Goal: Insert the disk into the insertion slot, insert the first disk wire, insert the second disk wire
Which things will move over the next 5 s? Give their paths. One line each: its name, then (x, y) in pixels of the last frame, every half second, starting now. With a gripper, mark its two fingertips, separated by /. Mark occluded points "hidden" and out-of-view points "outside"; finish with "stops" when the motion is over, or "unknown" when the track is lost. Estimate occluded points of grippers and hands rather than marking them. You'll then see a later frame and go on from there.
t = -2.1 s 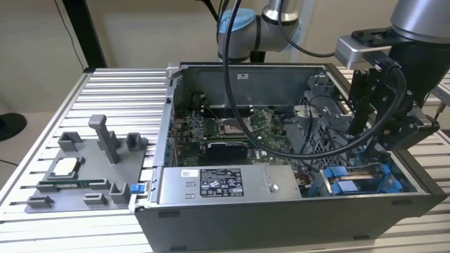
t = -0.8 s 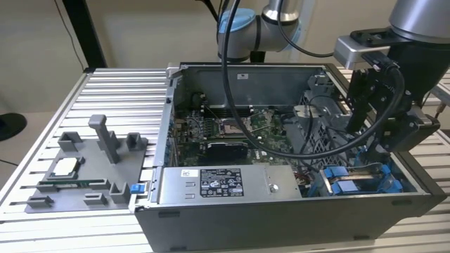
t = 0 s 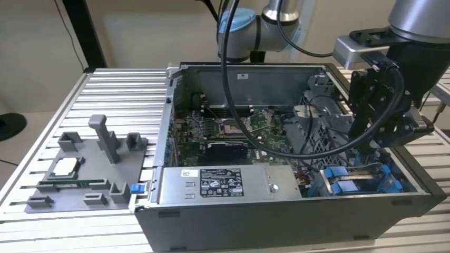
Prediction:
gripper: (349, 121)/(378, 159) (348, 120)/(380, 158) (348, 120)/(381, 158) (348, 121)/(382, 159) (348, 121)/(381, 159) (347, 119)/(379, 157) (347, 118)/(379, 157) (347, 118)/(379, 157) (347, 118)/(379, 156) (347, 118)/(379, 156) (352, 129)/(369, 149)

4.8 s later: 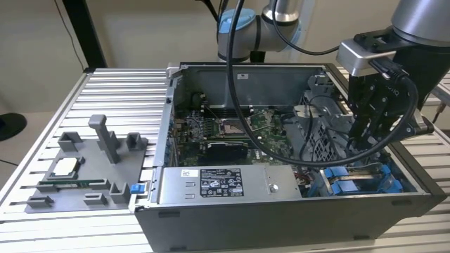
black disk cable: (340, 143) (340, 143) (340, 143) (340, 143) (340, 143) (341, 143) (343, 144) (345, 145) (348, 147) stops
gripper: (347, 118)/(379, 156) (358, 141)/(358, 141) (358, 141)/(358, 141) (358, 141)/(358, 141) (358, 141)/(358, 141) (359, 141)/(359, 141) (363, 144)/(363, 144) (368, 147)/(368, 147) (373, 152)/(373, 152) (377, 156)/(377, 156) (377, 156)/(377, 156)

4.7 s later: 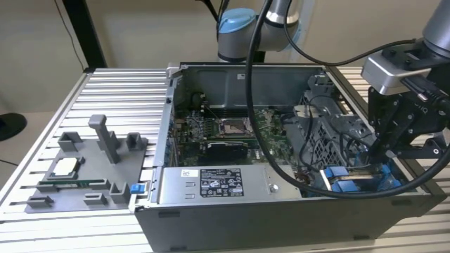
gripper: (377, 156)/(377, 156) (377, 156)/(377, 156) (377, 156)/(377, 156) (375, 155)/(375, 155) (370, 159)/(370, 159) (365, 163)/(365, 163) (364, 165)/(364, 165) (364, 165)/(364, 165) (365, 166)/(365, 166) (368, 169)/(368, 169) (370, 171)/(370, 171)

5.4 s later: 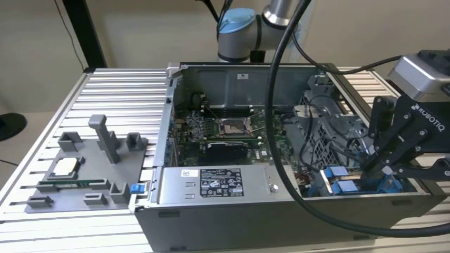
black disk cable: (347, 155) (348, 156) (349, 156) (349, 156) (351, 155) (351, 152) (352, 150) stops
gripper: (370, 171)/(370, 171) (370, 171)/(370, 171) (370, 171)/(370, 171) (374, 171)/(374, 171) (377, 170)/(377, 170) (374, 163)/(374, 163) (376, 159)/(376, 159) (385, 159)/(385, 159) (382, 160)/(382, 160) (376, 159)/(376, 159) (375, 159)/(375, 159)

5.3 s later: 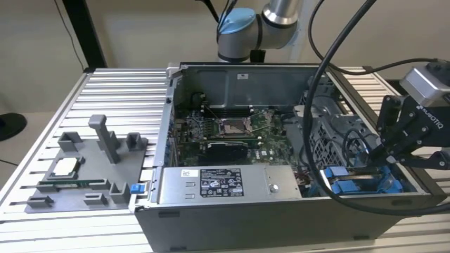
gripper: (375, 159)/(375, 159) (374, 159)/(374, 159) (372, 160)/(372, 160) (371, 161)/(371, 161) (371, 161)/(371, 161) (371, 161)/(371, 161) (371, 162)/(371, 162) (371, 163)/(371, 163) (370, 162)/(370, 162) (368, 163)/(368, 163) (367, 165)/(367, 165)

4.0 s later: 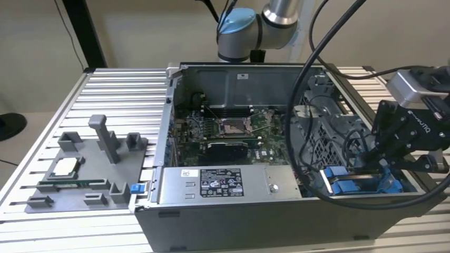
gripper: (370, 162)/(370, 162) (368, 163)/(368, 163) (367, 165)/(367, 165) (362, 139)/(386, 182) (366, 133)/(391, 177) (370, 128)/(396, 171) (372, 124)/(399, 168) (372, 124)/(399, 168) (372, 124)/(400, 168) (374, 124)/(401, 168) (376, 124)/(404, 168)

